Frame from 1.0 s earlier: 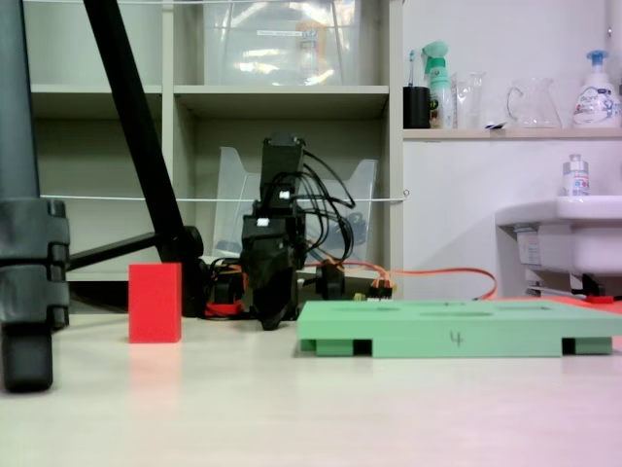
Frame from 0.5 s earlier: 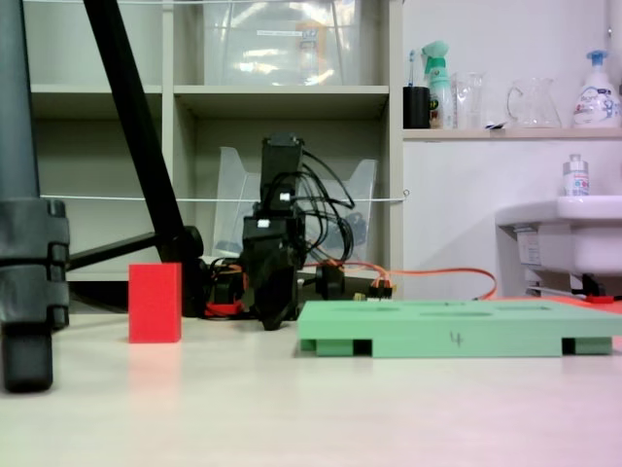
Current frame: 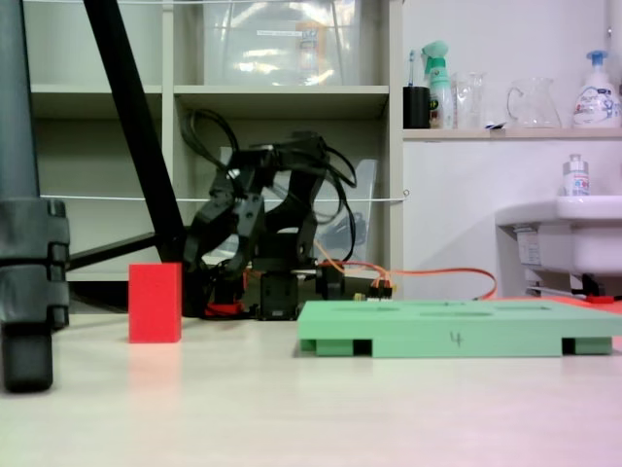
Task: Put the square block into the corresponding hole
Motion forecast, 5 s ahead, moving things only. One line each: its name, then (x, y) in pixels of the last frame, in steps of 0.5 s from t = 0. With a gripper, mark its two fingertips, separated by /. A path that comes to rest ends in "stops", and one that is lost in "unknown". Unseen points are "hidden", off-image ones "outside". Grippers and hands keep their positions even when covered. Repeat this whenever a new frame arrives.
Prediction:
red square block: (155, 303) (155, 303) (155, 303) (155, 303) (155, 303) (167, 300) (223, 217) (438, 204) (481, 239) (507, 260) (522, 270)
black robot gripper: (189, 271)/(231, 275) (190, 207)/(228, 212) (113, 223)/(195, 249) (111, 254)/(195, 277) (110, 278)/(191, 297) (137, 294)/(202, 297) (196, 204)/(257, 216) (404, 208)/(466, 199) (447, 244)/(508, 233) (473, 266)/(533, 253) (487, 279)/(547, 265)

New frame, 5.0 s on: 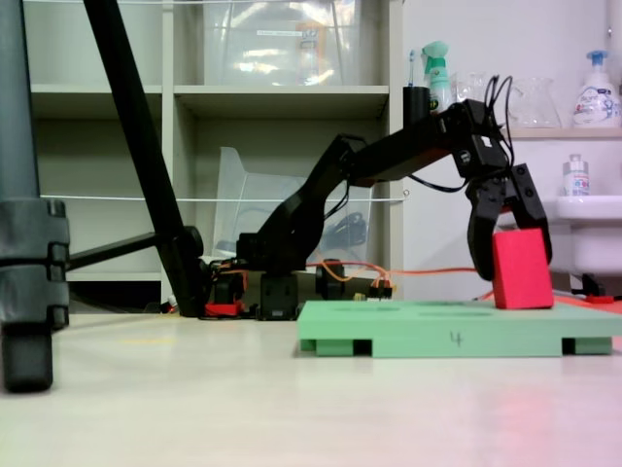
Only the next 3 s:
red square block: (522, 270) (523, 275) (526, 297) stops
black robot gripper: (487, 279)/(547, 265) (489, 284)/(549, 270) (495, 307)/(557, 294) (465, 240)/(543, 231) (401, 105)/(411, 100) (319, 249)/(328, 246) (305, 317)/(315, 317)

